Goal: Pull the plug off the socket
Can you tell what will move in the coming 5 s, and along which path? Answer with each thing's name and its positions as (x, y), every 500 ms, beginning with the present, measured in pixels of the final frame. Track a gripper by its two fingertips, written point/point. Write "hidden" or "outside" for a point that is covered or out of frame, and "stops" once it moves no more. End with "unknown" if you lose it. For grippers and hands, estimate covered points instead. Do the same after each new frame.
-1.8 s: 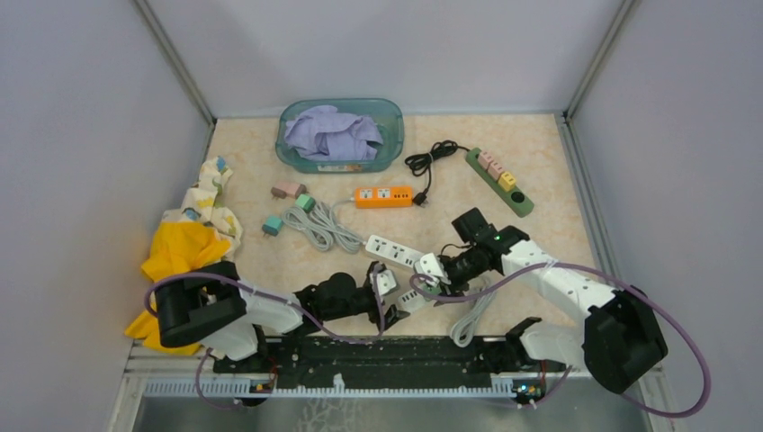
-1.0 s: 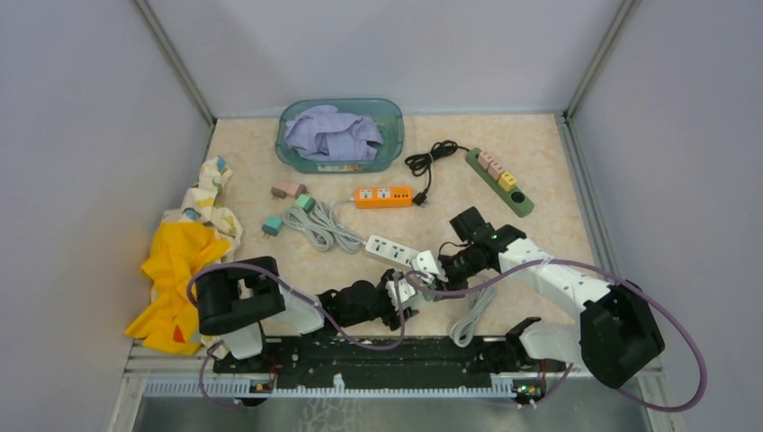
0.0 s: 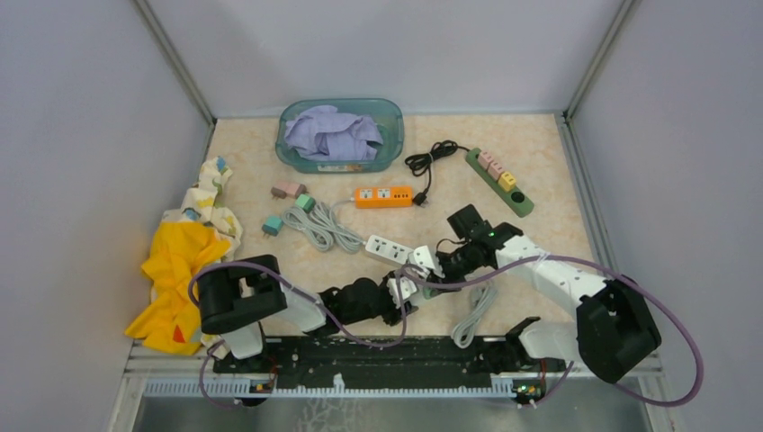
green plug adapter: (428, 290) (428, 290) (428, 290) (428, 290) (427, 292) (428, 278) (428, 254) (432, 245) (433, 242) (433, 240) (384, 239)
robot's left gripper: (410, 290)/(418, 307) (411, 290)/(419, 307) (412, 289)/(420, 306) (412, 289)/(419, 306) (408, 286)/(416, 302) (400, 270)/(416, 299) (387, 244)/(409, 265) (403, 233)/(430, 248) (417, 237)/(437, 252) (423, 239)/(436, 248) (372, 245)/(385, 249)
robot's right gripper: (429, 293)/(426, 284) (429, 296)/(425, 287) (432, 294)/(429, 285) (428, 293)/(425, 285) (427, 304)/(423, 295) (428, 281)/(426, 273) (428, 248)/(429, 245) (427, 237)/(429, 239) (426, 236)/(428, 238) (426, 236)/(429, 238) (426, 231)/(433, 228)

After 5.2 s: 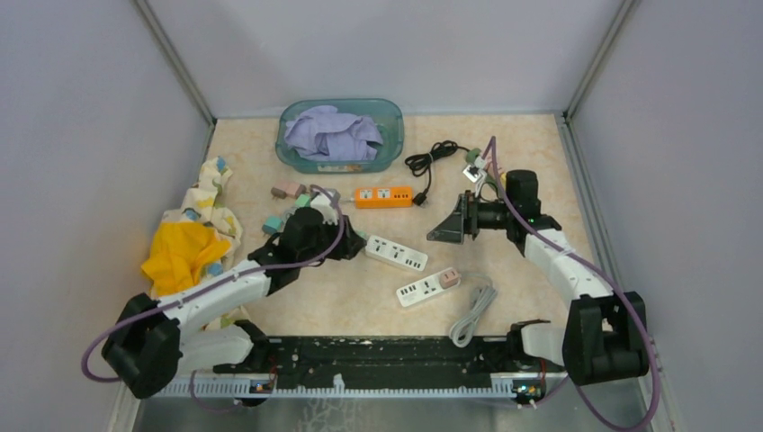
green plug adapter: (359, 239) hidden hidden hidden (286, 245) (286, 245) hidden (285, 242) stops
white power strip: (428, 288) (428, 288) (428, 288) (428, 288) (428, 288) (428, 288) (428, 288) (428, 288) hidden (424, 286) (398, 295)
robot's left gripper: (352, 239)/(365, 241) (308, 231)/(320, 225) (288, 235)/(298, 226) (279, 249)/(288, 237) (272, 255)/(291, 230) (297, 240)/(315, 222) (379, 260)/(389, 278) (428, 269)/(440, 300) (448, 260)/(461, 288) (452, 271)/(456, 279) (426, 276)/(430, 285)
robot's right gripper: (427, 234)/(435, 228) (429, 237)/(437, 230) (429, 237)/(438, 229) (430, 236)/(438, 229) (430, 236)/(439, 229) (434, 242)/(443, 225) (445, 243)/(460, 219) (455, 234)/(474, 214) stops

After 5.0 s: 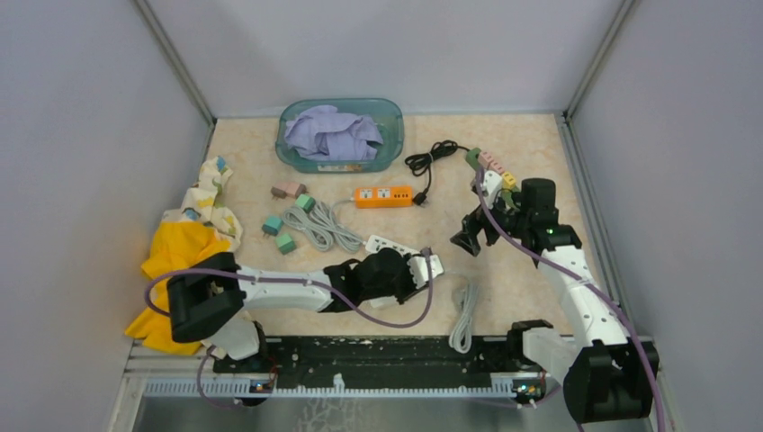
pink plug adapter: hidden hidden hidden (417, 287) (416, 286) (411, 283) (408, 275) hidden hidden hidden (273, 209)
white power strip: (398, 295) (395, 294) (399, 294) (402, 294) (402, 293) (402, 292) (404, 290) (407, 283) stops
robot's left gripper: (426, 276)/(429, 286) (415, 284)/(418, 294) (423, 284)/(425, 295) (426, 283)/(427, 293) (429, 282)/(431, 292) (411, 276)/(414, 286) (419, 268)/(422, 278) (373, 241)/(379, 247) (304, 226)/(311, 223) (272, 213)/(276, 206) (268, 207)/(271, 199)
robot's right gripper: (451, 238)/(470, 215) (443, 293)/(440, 255) (433, 306)/(425, 270) (427, 296)/(423, 275) (429, 295)/(425, 276) (424, 290)/(420, 271) (427, 292)/(424, 273) (427, 285)/(426, 267) stops

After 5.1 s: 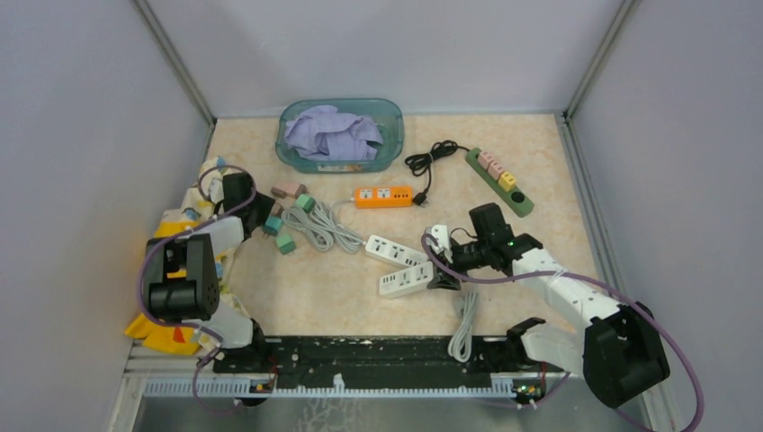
white power strip: (409, 280) (409, 280) (409, 277) (415, 244) (418, 210) (396, 216) (386, 217) stops
robot's left gripper: (267, 209)/(271, 200) (266, 219)/(277, 194) (277, 222)/(288, 195) (297, 213)/(311, 202) (299, 214)/(316, 216) stops
robot's right gripper: (427, 284)/(427, 266) (427, 284)/(427, 266) (428, 283)/(427, 265) (450, 244)/(454, 228) (431, 217)/(435, 203) (407, 221)/(411, 208) (404, 230)/(411, 213) (407, 225)/(414, 204) (443, 199)/(456, 181) (477, 179)/(499, 167) (493, 189)/(518, 180)

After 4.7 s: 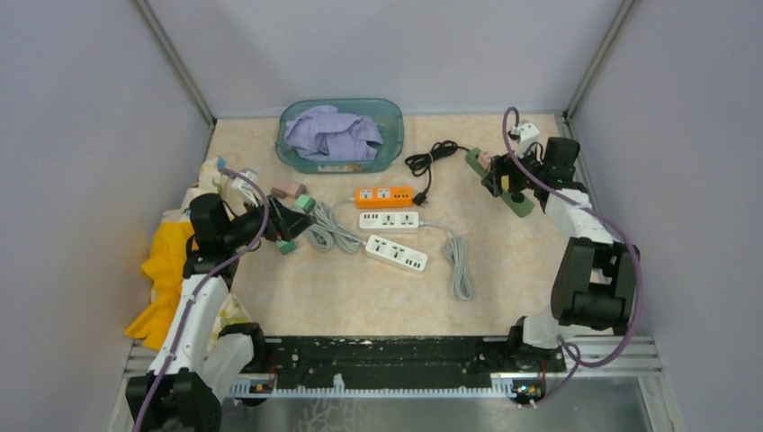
green power strip with plugs: (500, 181) (500, 181) (500, 181) (499, 181) (493, 182) (486, 182) (481, 206) (475, 226) (474, 231) stops
robot's right gripper: (483, 181)/(507, 170) (495, 194)/(520, 186) (497, 201)/(521, 192) (498, 197)/(512, 189) (495, 197)/(506, 191) (486, 186)/(497, 180) (485, 219)/(494, 210) (484, 241)/(489, 229) (482, 251)/(488, 230) (481, 234)/(489, 206) (457, 226)/(460, 195)

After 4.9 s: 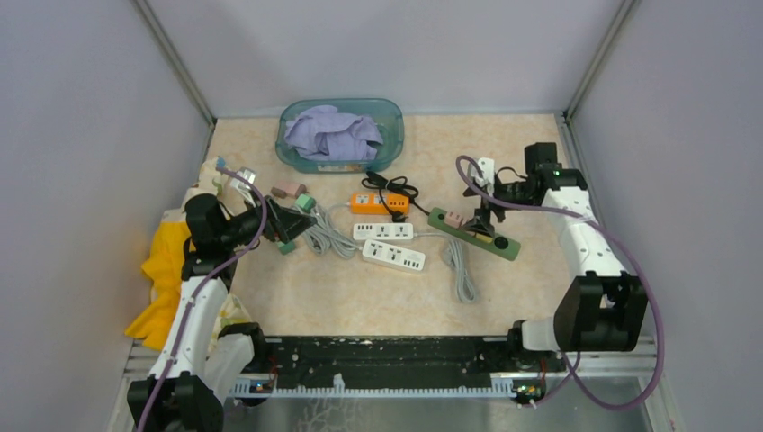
robot's left gripper: (300, 212)/(315, 218) (300, 213)/(315, 219) (301, 213)/(315, 219) (301, 212)/(315, 218) (301, 212)/(315, 219) (303, 213)/(316, 220) (306, 215)/(317, 224) (316, 219)/(324, 232) (348, 241)/(354, 258) (383, 267)/(394, 290) (420, 229)/(430, 259)
robot's right gripper: (459, 227)/(462, 196) (448, 223)/(455, 199) (448, 226)/(453, 211) (451, 223)/(454, 215) (458, 224)/(460, 216) (464, 231)/(466, 223) (464, 241)/(463, 232) (460, 242)/(457, 234) (456, 245)/(454, 233) (452, 249)/(449, 232) (456, 246)/(454, 228)

